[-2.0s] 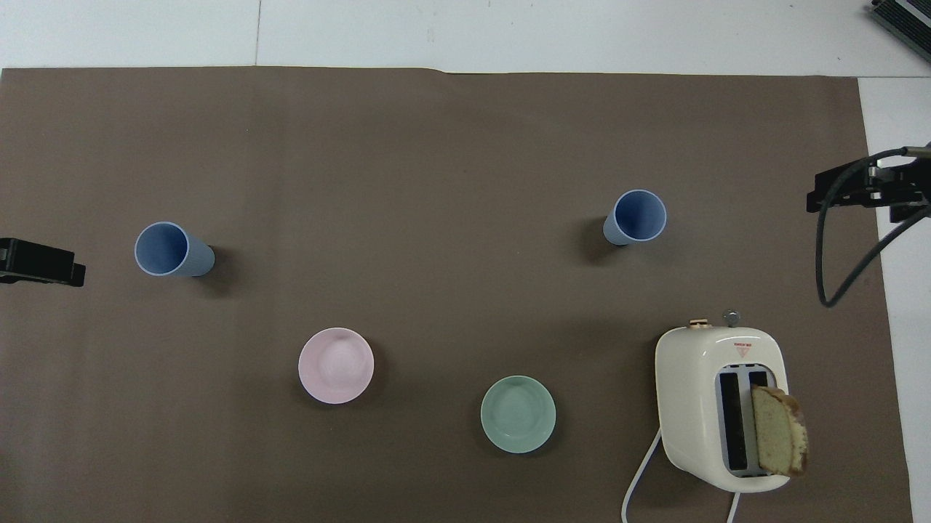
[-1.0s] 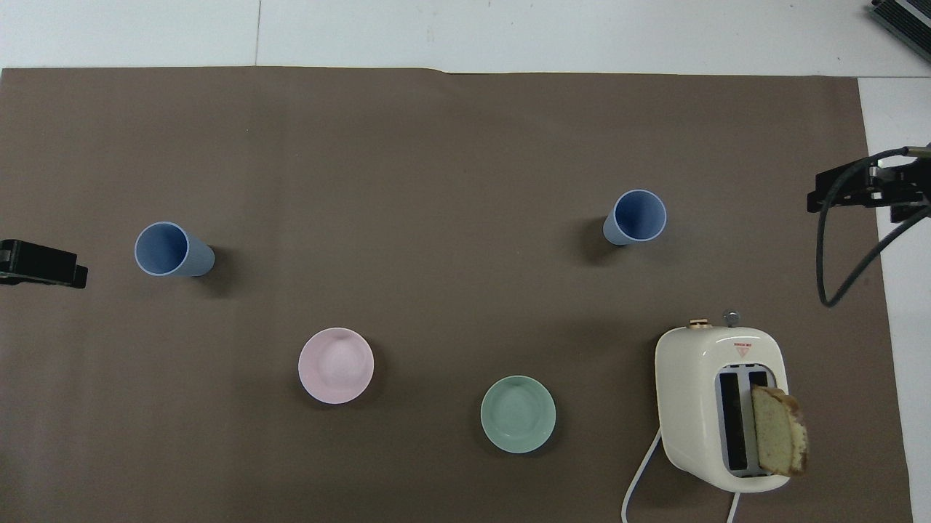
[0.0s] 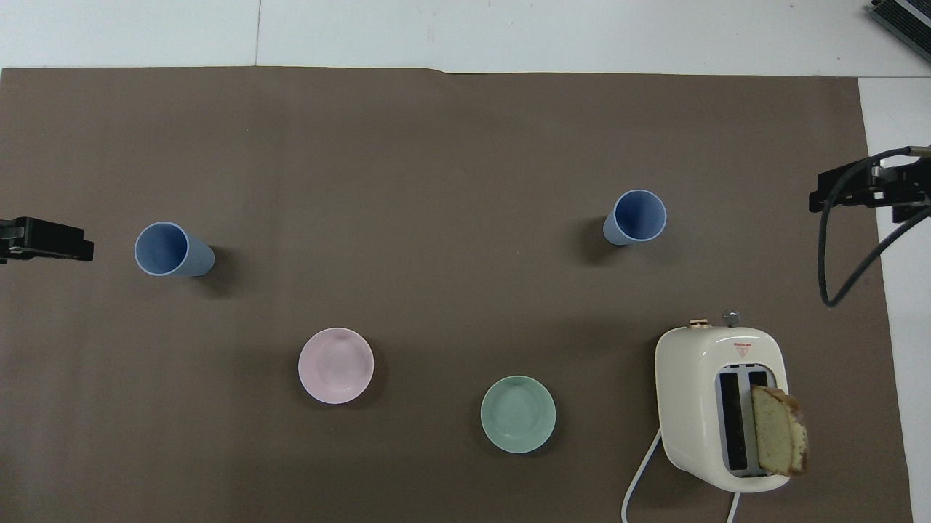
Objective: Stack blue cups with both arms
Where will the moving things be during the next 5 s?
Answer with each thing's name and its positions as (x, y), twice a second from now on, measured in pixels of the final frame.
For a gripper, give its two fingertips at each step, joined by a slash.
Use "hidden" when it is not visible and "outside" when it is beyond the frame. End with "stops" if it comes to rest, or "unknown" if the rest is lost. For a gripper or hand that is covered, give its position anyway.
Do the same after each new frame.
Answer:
blue cup: (173, 251) (173, 251) (173, 251) (173, 251) (173, 251) (173, 251) (172, 250) (179, 228) (272, 215) (359, 223) (407, 235)
robot's left gripper: (78, 253)/outside (89, 221)/(16, 228) (110, 232)/(46, 242) (141, 232)/(83, 242) (155, 237)/(103, 246) (155, 238)/(113, 245) (151, 237)/(122, 242) (138, 229)/(134, 230) (238, 211)/(235, 212) (350, 227)/(348, 228) (387, 240)/(384, 241)

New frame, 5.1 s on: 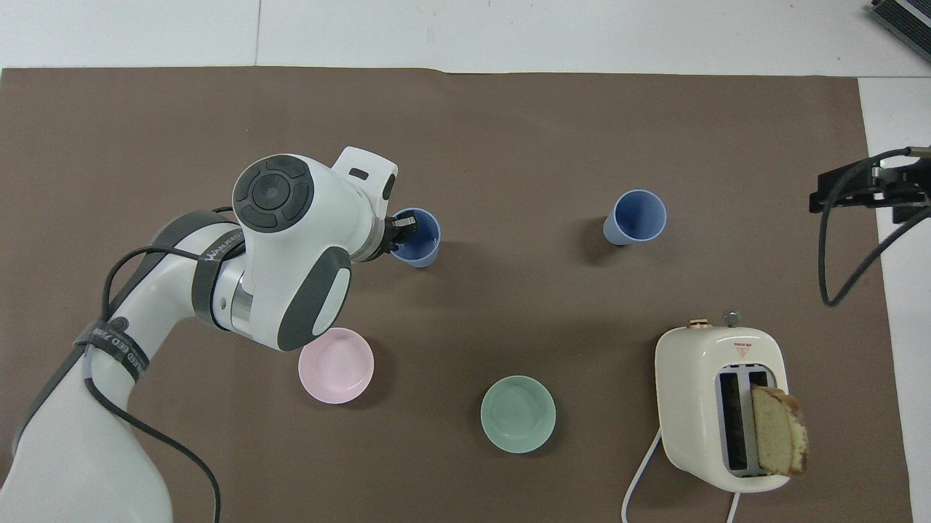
robot's left gripper: (390, 241)/(387, 242) (400, 248)/(397, 249) (399, 252)/(396, 253) (401, 250)/(391, 254) (401, 233)/(353, 252) (296, 221)/(234, 233) (201, 234)/(134, 235) (145, 244)/(69, 243) (105, 254)/(19, 253) (89, 265)/outside (84, 267)/outside
robot's right gripper: (894, 214)/(815, 204) (894, 214)/(815, 204) (894, 214)/(815, 204) (894, 214)/(815, 204) (877, 214)/(801, 205) (774, 196)/(711, 193) (735, 196)/(678, 197) (705, 210)/(652, 214) (694, 211)/(643, 216) (673, 215)/(651, 217) (661, 214)/(659, 214)

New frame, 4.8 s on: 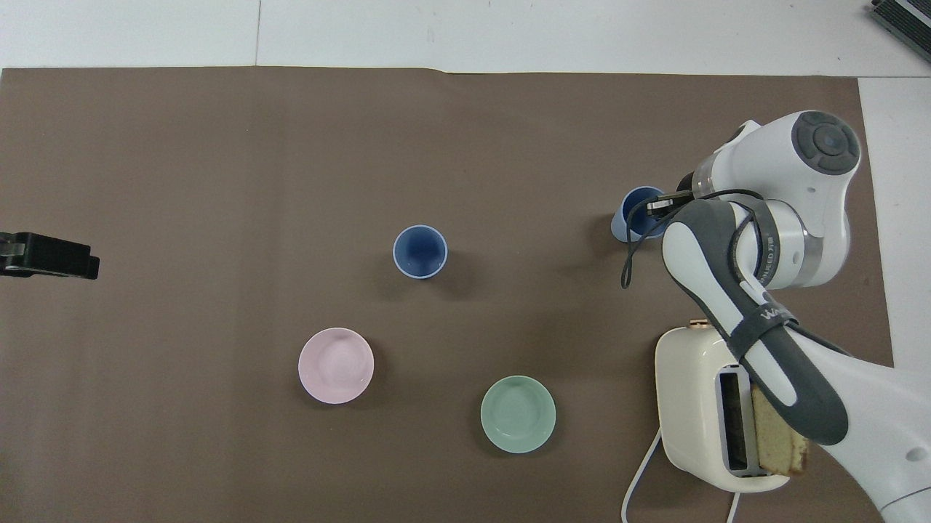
blue cup: (640, 214) (640, 201) (562, 192) (491, 216) (431, 231) (423, 235) (420, 241) (419, 246) (417, 250) stops
robot's right gripper: (661, 215)/(658, 216) (661, 203)/(659, 203) (588, 196)/(585, 196) (519, 224)/(516, 223) (462, 240)/(459, 240) (451, 237)/(448, 237) (452, 247)/(449, 248) (449, 250)/(447, 250) (449, 253)/(446, 253) (460, 250)/(448, 251) (487, 246)/(430, 249)

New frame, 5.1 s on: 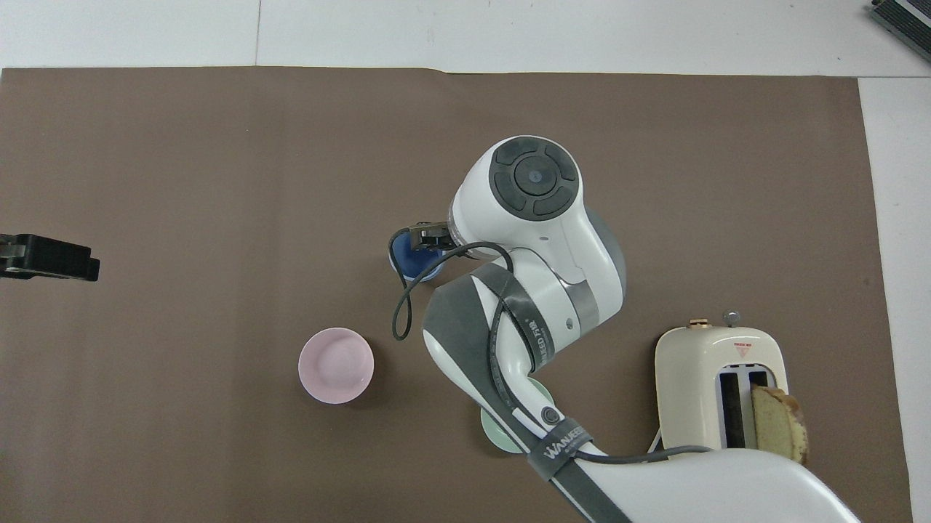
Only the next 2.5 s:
robot's right gripper: (493, 242)/(434, 245) (589, 200)/(532, 207) (709, 187)/(647, 194) (825, 192)/(755, 192) (891, 208)/(814, 203) (899, 210)/(822, 205)

